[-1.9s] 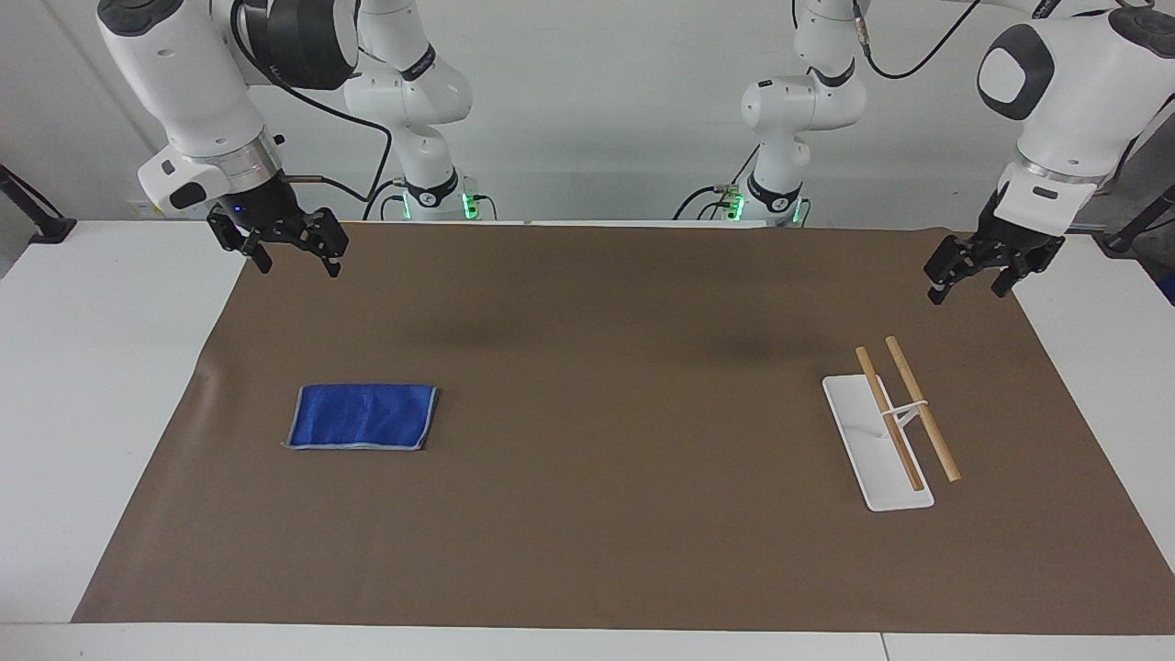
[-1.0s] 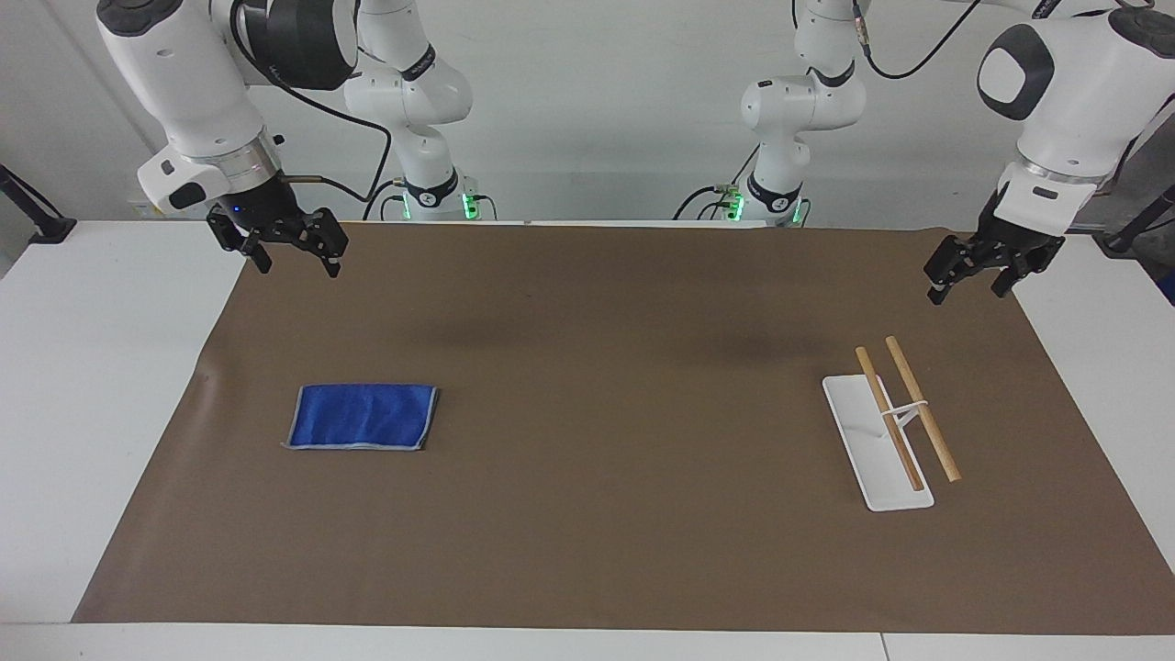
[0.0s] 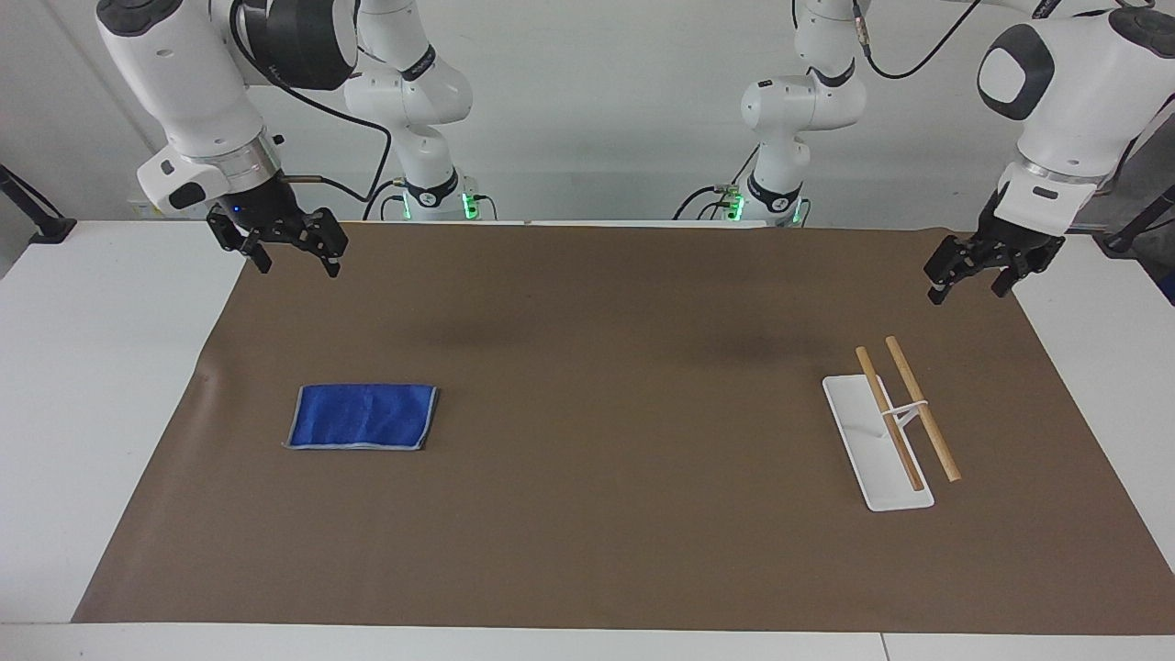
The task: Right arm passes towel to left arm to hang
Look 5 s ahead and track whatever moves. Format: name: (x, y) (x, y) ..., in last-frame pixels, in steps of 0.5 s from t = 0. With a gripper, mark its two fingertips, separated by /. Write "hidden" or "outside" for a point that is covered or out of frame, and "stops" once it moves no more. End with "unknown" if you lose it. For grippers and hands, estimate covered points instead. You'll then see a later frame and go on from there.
robot's right gripper: (269, 268)/(332, 272) (267, 268)/(330, 272) (268, 291)/(331, 295) (287, 333)/(346, 337) (288, 386)/(344, 388) (299, 410)/(352, 412) (323, 424)/(376, 424) (337, 420)/(389, 420) (341, 421)/(392, 419) (347, 422)/(387, 420) (365, 423)/(367, 423)

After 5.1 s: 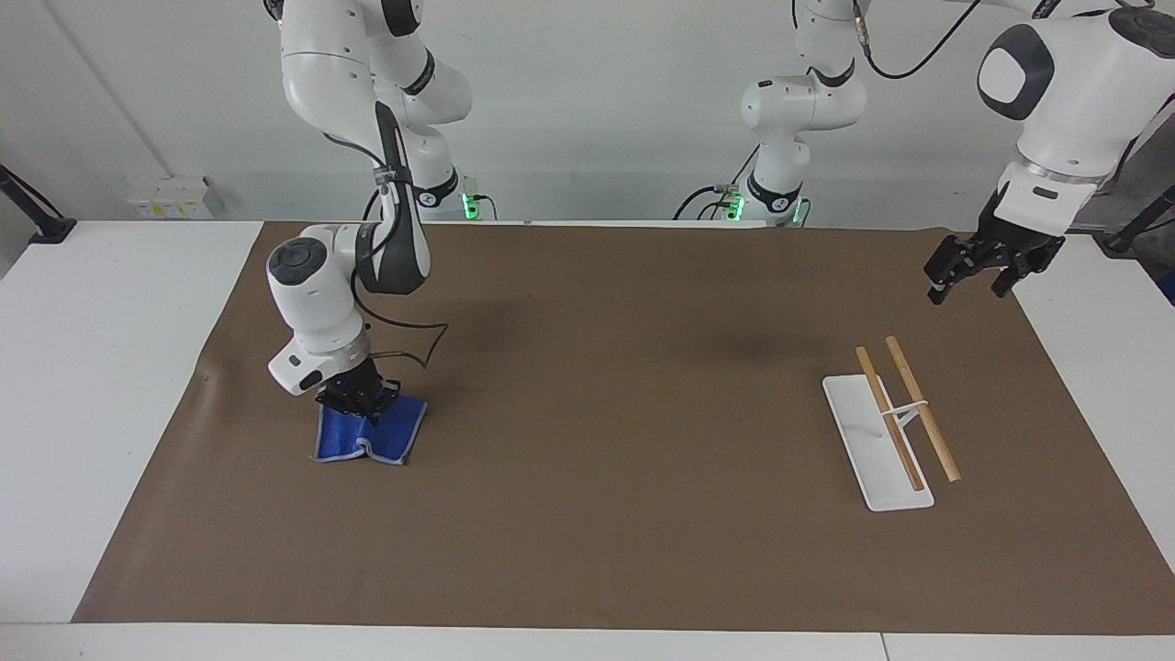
blue towel: (369, 428) (443, 424) (537, 390) (602, 365) (638, 356) (647, 352) stops
robot's left gripper: (938, 300)/(997, 292) (938, 300)/(997, 292) (938, 300)/(997, 292) (938, 300)/(997, 292) (933, 299)/(992, 292) (885, 297)/(923, 292) (791, 322)/(801, 311) (708, 349)/(710, 332) (689, 350)/(684, 337) (691, 350)/(680, 339) (689, 350)/(675, 341)
robot's right gripper: (371, 423)/(373, 423) (434, 409)/(436, 409) (529, 377)/(531, 377) (594, 355)/(596, 354) (626, 348)/(628, 347) (635, 345)/(637, 344) stops

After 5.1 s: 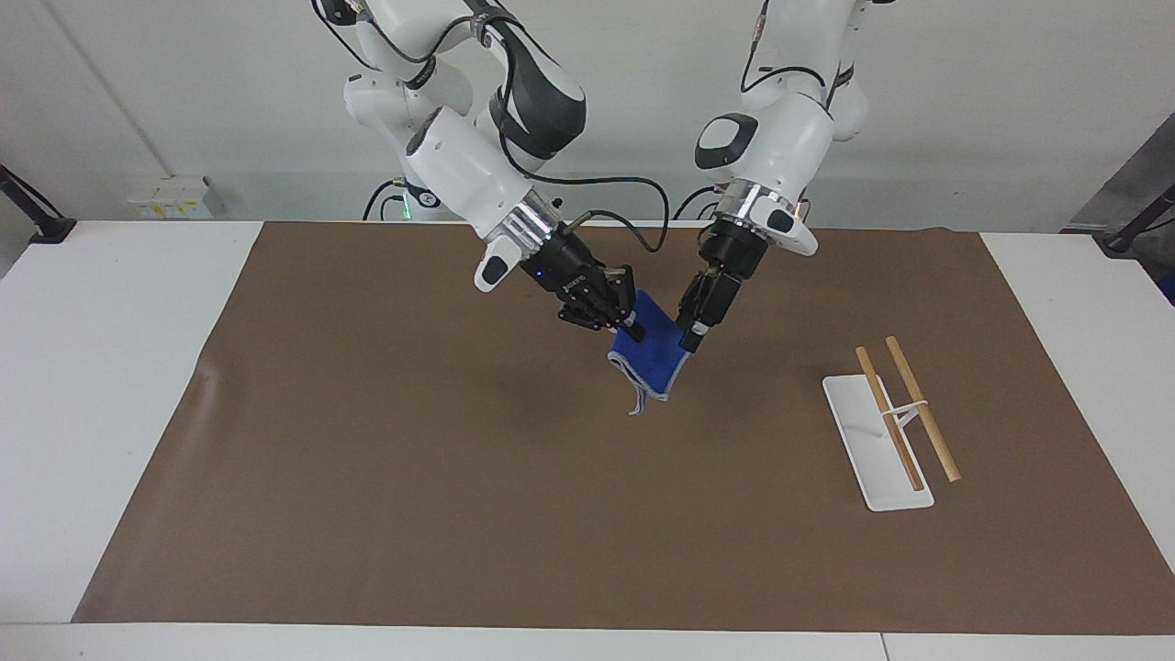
blue towel: (650, 347) (648, 347) (648, 350) (674, 375) (777, 413) (891, 425) (927, 418) (922, 417) (911, 416) (903, 415) (896, 415)
robot's left gripper: (688, 350)/(675, 342) (679, 358)/(671, 352) (673, 360)/(672, 360) (694, 375)/(694, 375) (800, 409)/(800, 409) (944, 420)/(943, 420) (1016, 410)/(1015, 410) (994, 408)/(993, 407) (974, 404)/(973, 404) (959, 401)/(958, 400) (972, 405)/(950, 389)
robot's right gripper: (638, 339)/(639, 338) (636, 340)/(638, 339) (635, 340)/(637, 339) (624, 343)/(645, 333) (563, 332)/(606, 314) (463, 307)/(515, 296) (403, 292)/(461, 287) (370, 282)/(432, 280) (316, 259)/(381, 264) (289, 249)/(354, 257) (273, 243)/(337, 251)

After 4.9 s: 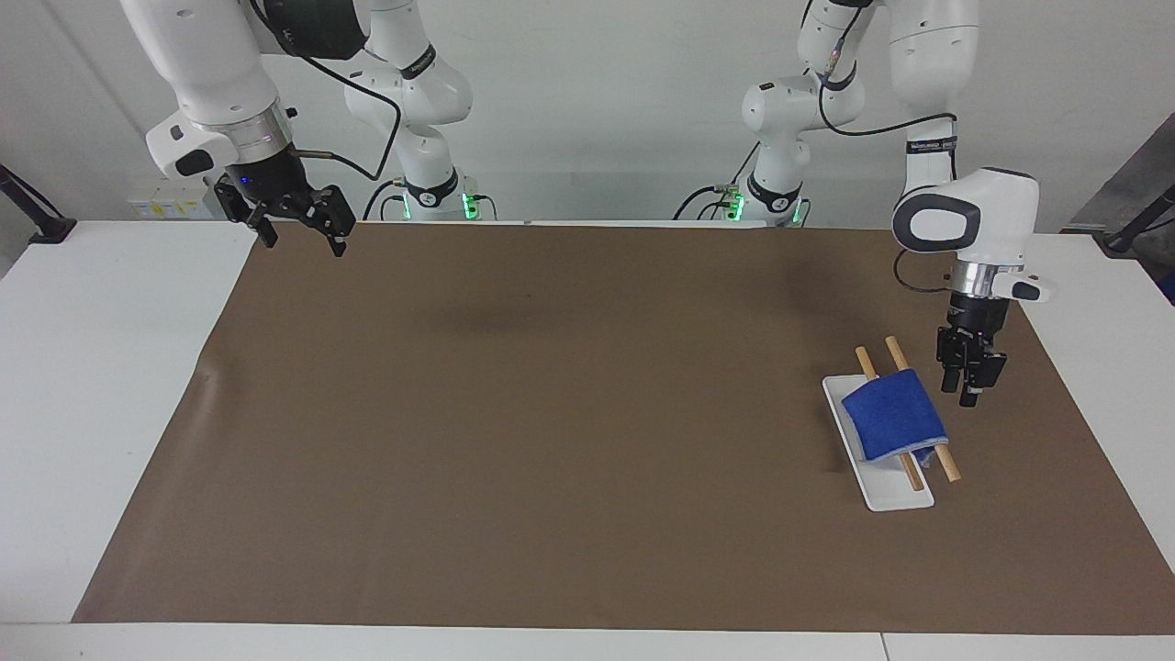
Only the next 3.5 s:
robot's left gripper: (969, 405)/(952, 392) (976, 408)/(953, 391) (996, 380)/(990, 361) (1000, 290)/(1013, 272) (928, 273)/(959, 260) (946, 257)/(989, 248) (939, 247)/(1000, 236) (921, 243)/(985, 235)
robot's right gripper: (274, 243)/(338, 251) (274, 243)/(338, 252) (285, 245)/(349, 252) (290, 242)/(354, 249) (305, 244)/(368, 247) (300, 244)/(364, 247) stops

